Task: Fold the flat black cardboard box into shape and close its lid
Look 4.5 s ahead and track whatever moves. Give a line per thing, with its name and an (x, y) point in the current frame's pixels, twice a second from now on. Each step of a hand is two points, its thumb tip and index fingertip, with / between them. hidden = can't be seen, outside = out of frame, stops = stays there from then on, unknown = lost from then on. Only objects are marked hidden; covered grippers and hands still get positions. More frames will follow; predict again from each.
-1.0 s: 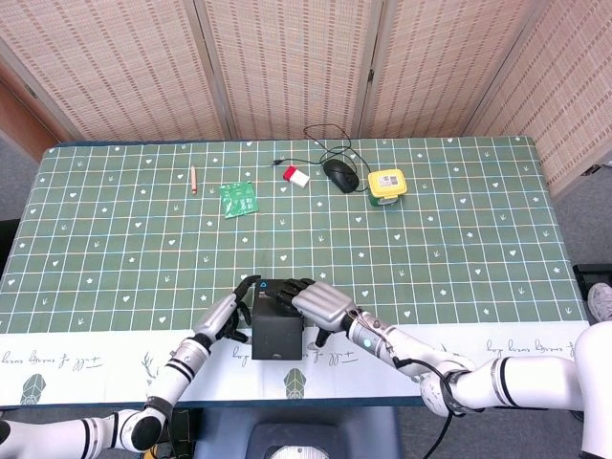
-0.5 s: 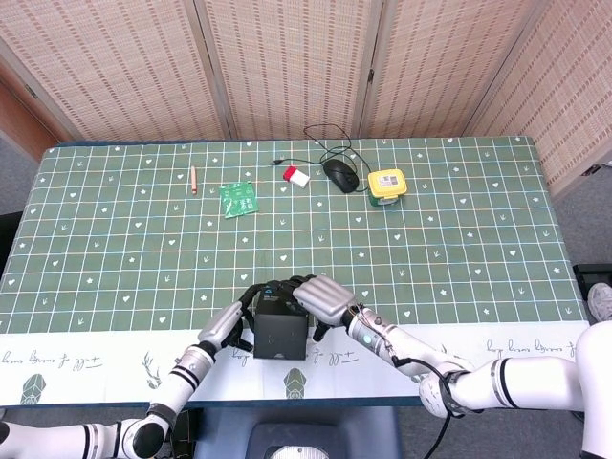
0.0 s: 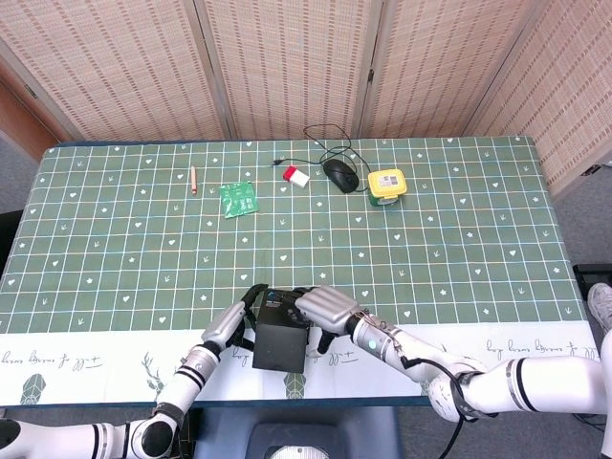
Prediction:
black cardboard box: (282, 331) (282, 333) (287, 331) (290, 327) (291, 325) (294, 320) (294, 316) stops
left robot hand: (258, 348)/(268, 286) (260, 348)/(268, 286) (260, 342)/(255, 279) (244, 333)/(240, 272) (236, 328)/(232, 266) (231, 325)/(228, 262) (229, 324)/(226, 259) (226, 315)/(222, 251) (178, 296)/(168, 229) (125, 314)/(109, 247)
right robot hand: (309, 354)/(283, 297) (291, 346)/(263, 287) (293, 349)/(258, 291) (302, 344)/(264, 292) (304, 344)/(272, 302) (297, 344)/(279, 308) (291, 343)/(284, 311) (287, 339)/(280, 283) (394, 284)/(371, 237) (488, 320)/(481, 267)

